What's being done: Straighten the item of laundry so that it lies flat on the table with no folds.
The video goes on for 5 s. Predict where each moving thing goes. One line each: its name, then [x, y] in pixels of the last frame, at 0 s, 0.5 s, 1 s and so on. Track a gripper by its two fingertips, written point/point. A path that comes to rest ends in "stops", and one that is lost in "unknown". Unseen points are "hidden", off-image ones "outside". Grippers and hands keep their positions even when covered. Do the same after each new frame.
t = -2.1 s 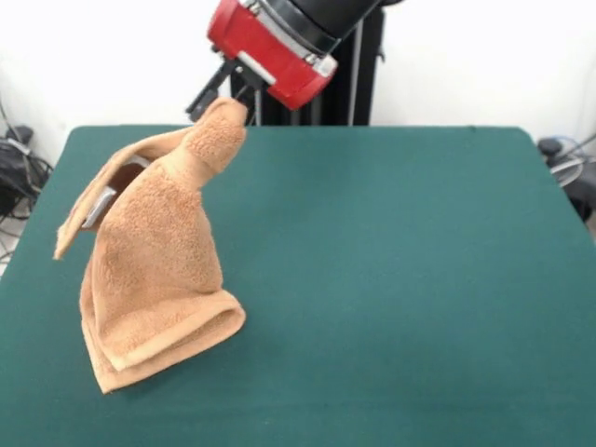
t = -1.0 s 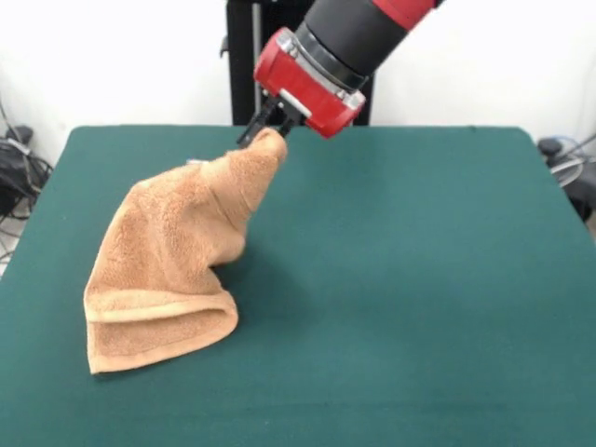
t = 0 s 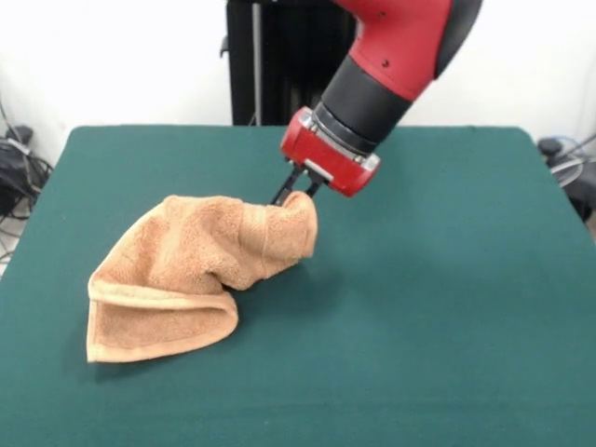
orange towel: [186, 273] [190, 277] [197, 277] [207, 275] [232, 273] [262, 276] [279, 278] [290, 278] [304, 277] [332, 279] [338, 284]
gripper: [279, 217]/[278, 216] [289, 232]/[288, 231] [309, 249]/[308, 249] [324, 243]/[323, 242] [357, 263]/[356, 263] [404, 299]/[403, 298] [416, 305]/[415, 305] [428, 305]/[427, 304] [434, 298]/[434, 298] [472, 280]/[472, 280] [487, 280]/[487, 280]

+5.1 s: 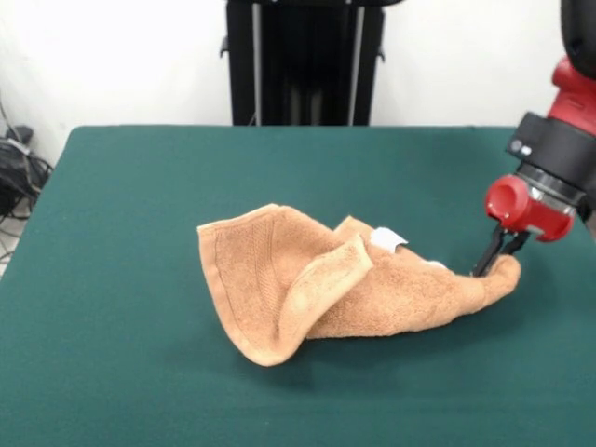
orange towel: [339, 284] [336, 285] [336, 286] [335, 286] [333, 285] [331, 280] [344, 276] [358, 277] [366, 279] stops
gripper: [485, 282]/[484, 282] [471, 287]/[471, 287] [476, 287]/[475, 287] [472, 288]/[471, 287] [463, 270]/[462, 270] [471, 253]/[471, 252] [487, 255]/[487, 254] [505, 262]/[504, 262] [515, 272]/[514, 272] [517, 266]/[516, 265] [513, 250]/[512, 249]

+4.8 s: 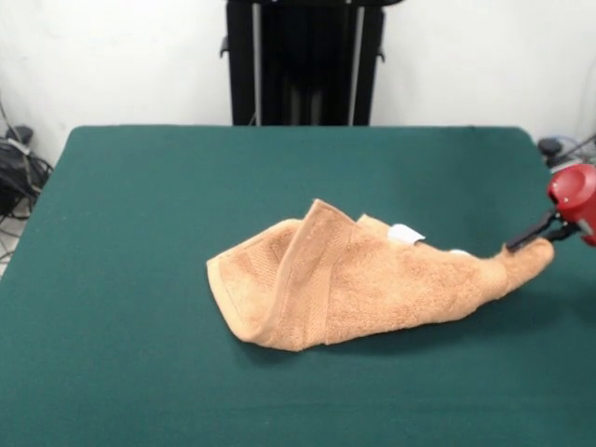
orange towel: [367, 278] [369, 277] [379, 280] [391, 286] [395, 284] [406, 283] [409, 285] [417, 287] [424, 290] [426, 291] [425, 295]
gripper: [515, 258]/[514, 257] [518, 248]/[518, 247] [534, 261]/[534, 261] [549, 283]/[549, 283] [545, 281]/[544, 281] [557, 272]/[557, 272] [565, 275]/[565, 275] [580, 264]/[581, 264] [591, 257]/[591, 257] [594, 255]/[594, 255] [592, 253]/outside

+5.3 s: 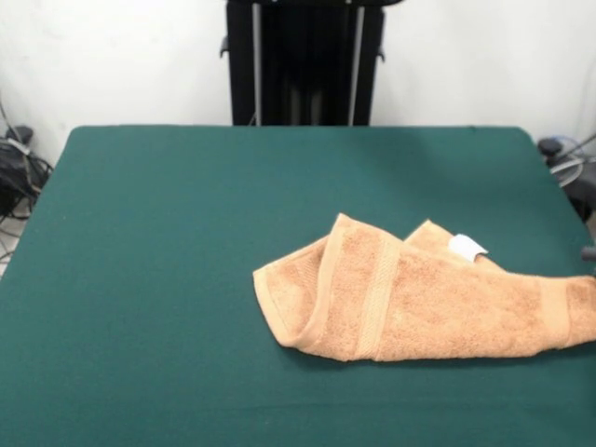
gripper: [590, 259]/outside [591, 267]/outside outside outside [576, 152]/[519, 154] [463, 226]/[410, 227] [439, 264]/[389, 262] [448, 255]/[397, 253] [474, 225]/[419, 225] [455, 211]/[400, 213] [389, 216]/[338, 217]

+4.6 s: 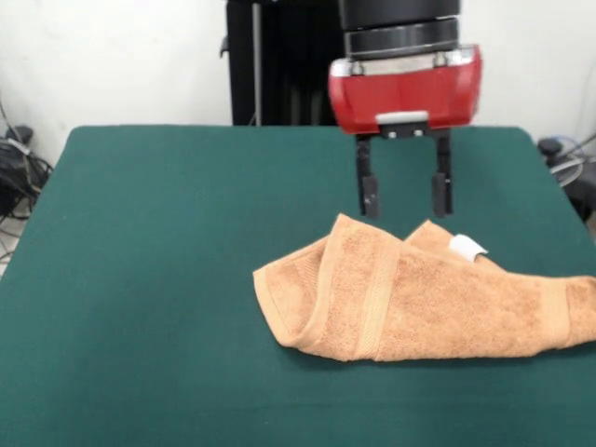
gripper: [441, 212]/[386, 214] [378, 221]/[328, 223] [383, 242]/[335, 245] [408, 260]/[361, 265] [426, 266]/[380, 271] [445, 266]/[397, 272] [476, 279]/[429, 285] [468, 302]/[425, 305] [429, 316]/[390, 314] [408, 325]/[372, 321] [410, 323]/[374, 320]

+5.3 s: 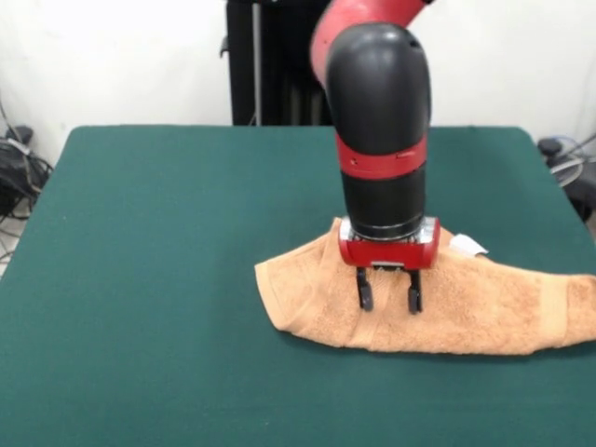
orange towel: [425, 295] [425, 293] [426, 291] [425, 288] [423, 284] [420, 281] [420, 279] [419, 276] [417, 273] stops
gripper: [410, 313]/[373, 311] [409, 297]/[373, 296] [406, 290]/[370, 288] [400, 285]/[365, 283] [392, 273]/[358, 269] [373, 264]/[341, 256] [373, 263]/[341, 255] [373, 257]/[342, 250] [367, 247]/[336, 237] [337, 226]/[308, 214] [322, 219]/[293, 207]

